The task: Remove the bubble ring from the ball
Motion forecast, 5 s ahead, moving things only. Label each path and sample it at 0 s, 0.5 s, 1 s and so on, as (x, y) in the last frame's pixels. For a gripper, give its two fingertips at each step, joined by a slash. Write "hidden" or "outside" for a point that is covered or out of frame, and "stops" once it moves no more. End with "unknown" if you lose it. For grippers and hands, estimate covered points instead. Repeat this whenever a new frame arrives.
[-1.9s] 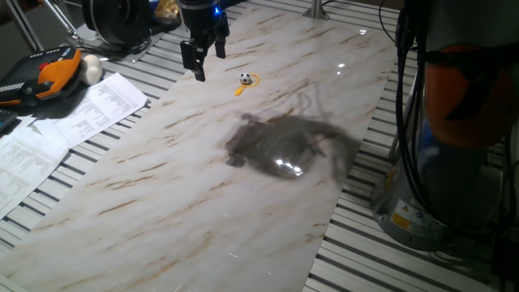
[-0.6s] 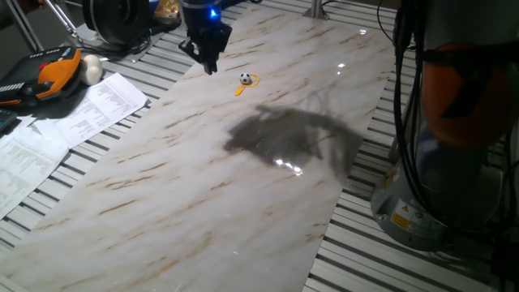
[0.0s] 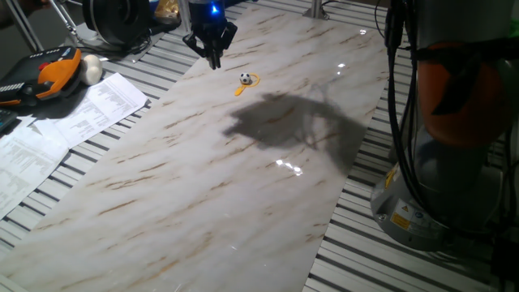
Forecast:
gripper: (213, 66)/(217, 65) (215, 65)/(218, 64) (216, 64)/(219, 63) (215, 63)/(219, 63) (215, 63)/(219, 63) (213, 63)/(222, 63) (216, 61)/(227, 62) (220, 62)/(230, 64) (225, 66)/(235, 68) (231, 71)/(240, 73) (232, 75)/(241, 78)

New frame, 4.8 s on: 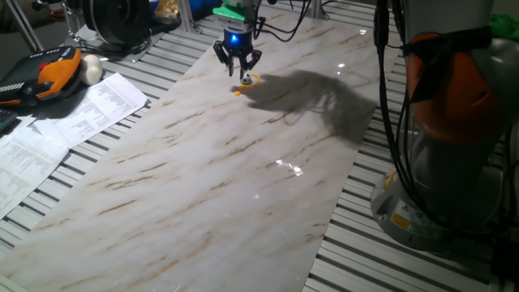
yellow bubble ring: (247, 84) (247, 84) (247, 84) (247, 84) (247, 84) (247, 84) (246, 84) (244, 84) (242, 83) (237, 75) (225, 67)
gripper: (231, 74)/(241, 76) (231, 78)/(240, 80) (231, 81)/(240, 84) (232, 84)/(241, 87) (234, 85)/(242, 88) (235, 86)/(243, 89) (235, 88)/(244, 90) (238, 89)/(244, 90) (239, 86)/(244, 86) (239, 79)/(243, 80) (227, 71)/(232, 71)

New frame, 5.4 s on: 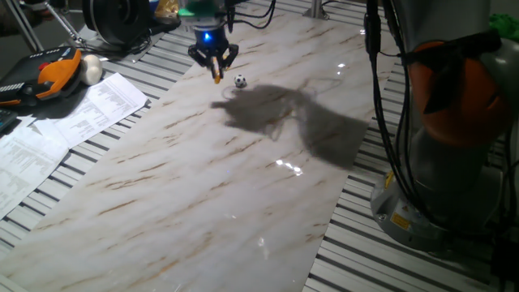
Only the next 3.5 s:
yellow bubble ring: (216, 70) (210, 88) (209, 97) (210, 118) stops
gripper: (214, 77)/(220, 77) (209, 92)/(214, 91) (208, 101)/(213, 99) (204, 107)/(213, 103) (202, 106)/(214, 99) stops

